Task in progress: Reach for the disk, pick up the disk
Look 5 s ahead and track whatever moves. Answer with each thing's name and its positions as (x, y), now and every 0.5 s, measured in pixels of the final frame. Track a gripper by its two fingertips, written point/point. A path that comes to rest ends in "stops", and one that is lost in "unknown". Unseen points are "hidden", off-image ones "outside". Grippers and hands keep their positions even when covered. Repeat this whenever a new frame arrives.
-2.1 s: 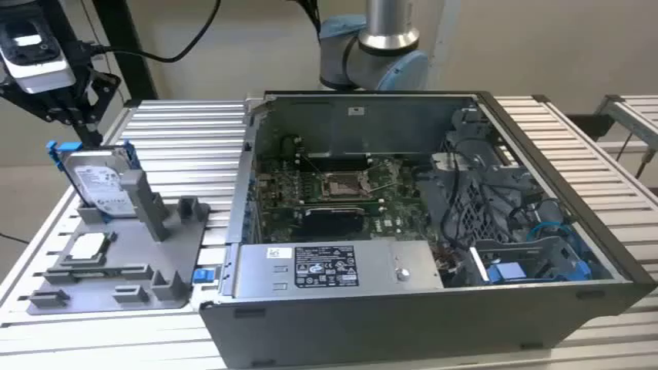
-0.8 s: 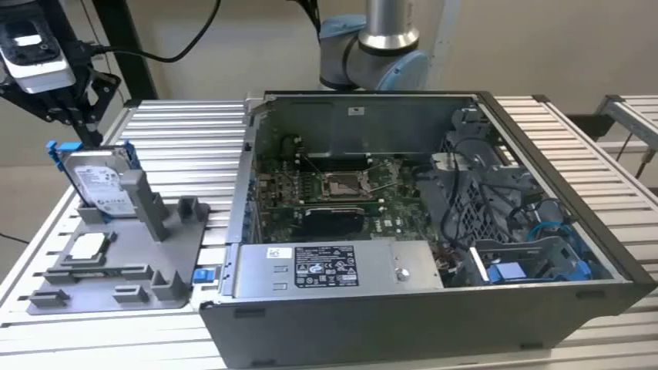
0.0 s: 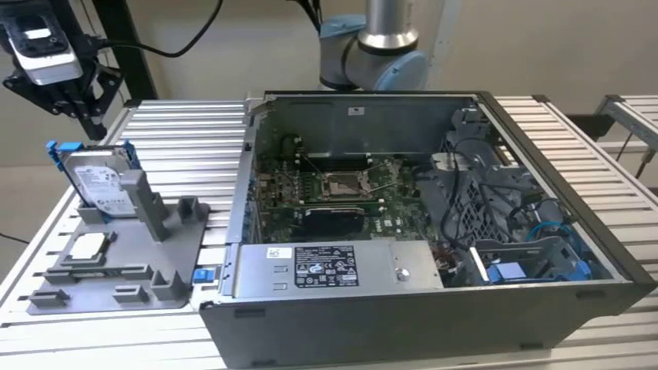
gripper: (98, 137)/(98, 137) (99, 130)/(99, 130) (87, 128)/(87, 128) (71, 128)/(71, 128) (57, 129)/(57, 129) stops

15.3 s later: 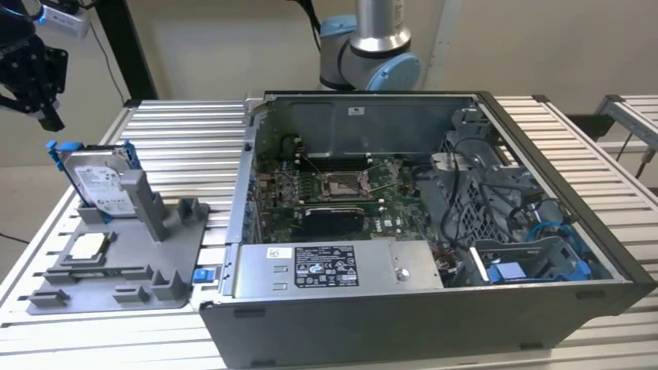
gripper: (54, 130)/(54, 130) (57, 130)/(57, 130) (58, 130)/(58, 130) (60, 132)/(60, 132) (63, 136)/(63, 136) (77, 112)/(36, 147) (78, 114)/(38, 149) (79, 116)/(41, 152) (78, 118)/(45, 153) (80, 121)/(48, 156) (83, 125)/(52, 160)

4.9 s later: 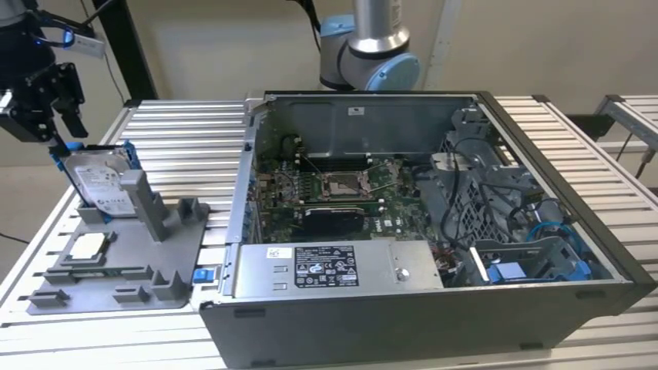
gripper: (82, 124)/(51, 159) (83, 128)/(54, 164) (84, 132)/(56, 168) (86, 136)/(59, 172) (88, 141)/(62, 178) (92, 145)/(67, 182) (93, 148)/(68, 185) (95, 151)/(70, 188) (96, 155)/(72, 192) (98, 157)/(75, 194) (99, 157)/(77, 195)

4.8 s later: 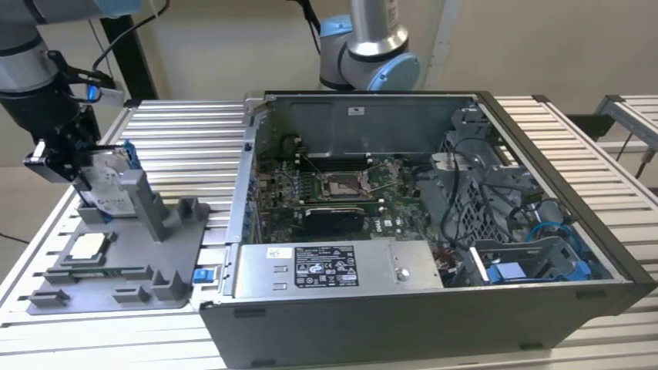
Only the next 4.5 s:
gripper: (99, 157)/(76, 195) (99, 158)/(77, 195) (100, 158)/(78, 195) (100, 158)/(78, 195) (99, 157)/(78, 194) (99, 157)/(77, 194) (93, 180)/(93, 180) stops

